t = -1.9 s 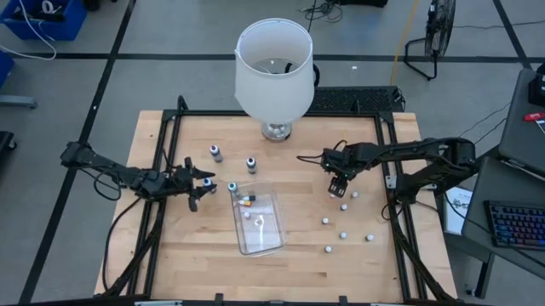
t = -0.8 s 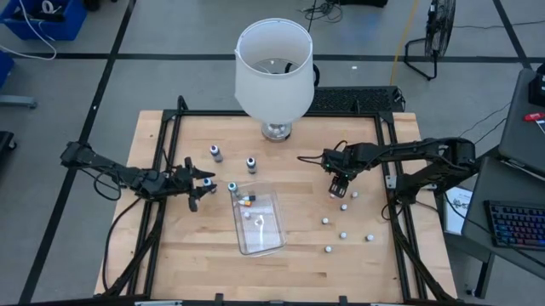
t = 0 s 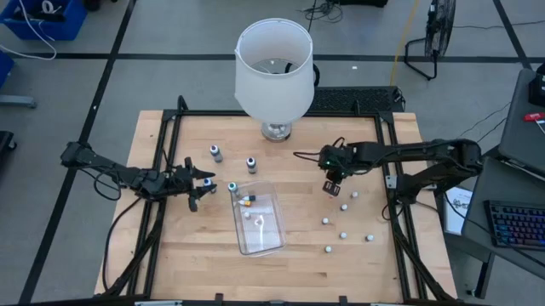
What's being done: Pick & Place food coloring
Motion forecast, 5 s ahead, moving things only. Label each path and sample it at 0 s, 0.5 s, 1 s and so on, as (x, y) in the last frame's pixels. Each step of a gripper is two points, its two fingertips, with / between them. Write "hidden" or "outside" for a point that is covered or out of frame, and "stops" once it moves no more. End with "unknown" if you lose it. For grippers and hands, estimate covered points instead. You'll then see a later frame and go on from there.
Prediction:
robot's right gripper: (325, 174)/(326, 172) (292, 169)/(292, 167) (263, 186)/(263, 183) (261, 207)/(261, 205) (260, 208)/(259, 206) (264, 211)/(264, 208) (264, 215)/(261, 206) (272, 209)/(270, 197) (324, 199)/(327, 188) (331, 197)/(335, 188) (331, 198)/(334, 189)

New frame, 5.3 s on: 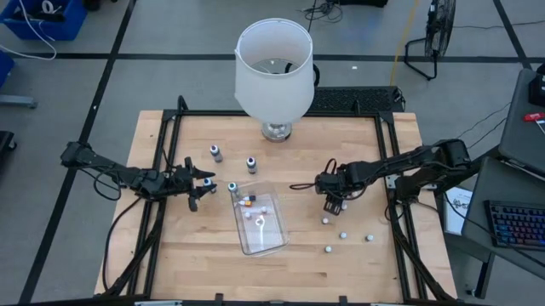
robot's right gripper: (330, 196)/(334, 188) (330, 196)/(332, 191) (328, 197)/(330, 192) (329, 198)/(331, 192) (331, 198)/(333, 193) (330, 200)/(332, 194) (329, 198)/(332, 191) (328, 198)/(331, 193) (317, 194)/(317, 192) (280, 183)/(281, 179) (253, 210)/(252, 207)

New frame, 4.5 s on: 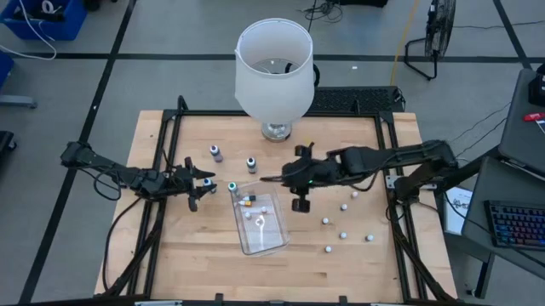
small white-capped food coloring bottle: (264, 211) hidden hidden hidden hidden hidden (264, 228) stops
robot's right gripper: (280, 183)/(281, 179) (253, 210)/(252, 207) (258, 225)/(257, 222) (263, 229)/(263, 226) (265, 229)/(264, 226) (265, 232)/(263, 225) (264, 221)/(261, 212) (306, 220)/(307, 210) (323, 225)/(325, 216) stops

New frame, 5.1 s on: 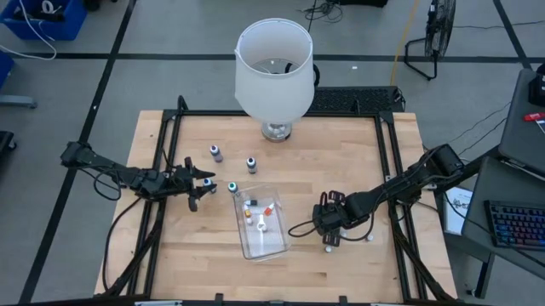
robot's right gripper: (322, 225)/(323, 218) (318, 220)/(318, 217) (279, 188)/(279, 185) (251, 189)/(251, 186) (260, 204)/(260, 202) (262, 205)/(261, 203) (260, 207)/(258, 198) (294, 210)/(295, 199) (337, 199)/(341, 190) (358, 194)/(364, 187) (352, 193)/(358, 187)

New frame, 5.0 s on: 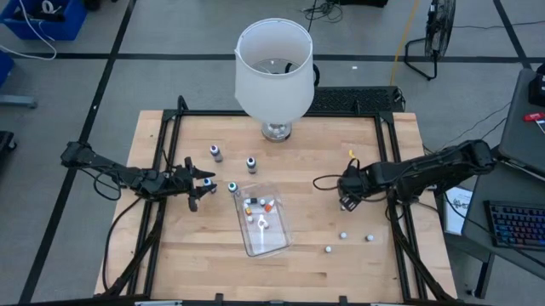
robot's right gripper: (352, 193)/(358, 187) (352, 196)/(357, 190) (350, 195)/(355, 189) (352, 194)/(354, 192) (341, 187)/(342, 186) (288, 179)/(289, 177) (259, 199)/(259, 196) (272, 214)/(272, 212) (272, 214)/(272, 212) (271, 215)/(271, 209) (289, 214)/(291, 208)

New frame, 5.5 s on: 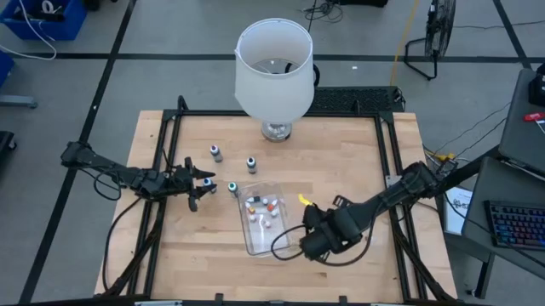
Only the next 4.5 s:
robot's right gripper: (322, 228)/(326, 222) (351, 205)/(358, 198) (340, 207)/(347, 202) (340, 208)/(347, 202) (339, 208)/(345, 203) (337, 209)/(339, 207) (297, 195)/(299, 192) (263, 200)/(264, 197) (266, 218)/(266, 215) (275, 228)/(275, 225)

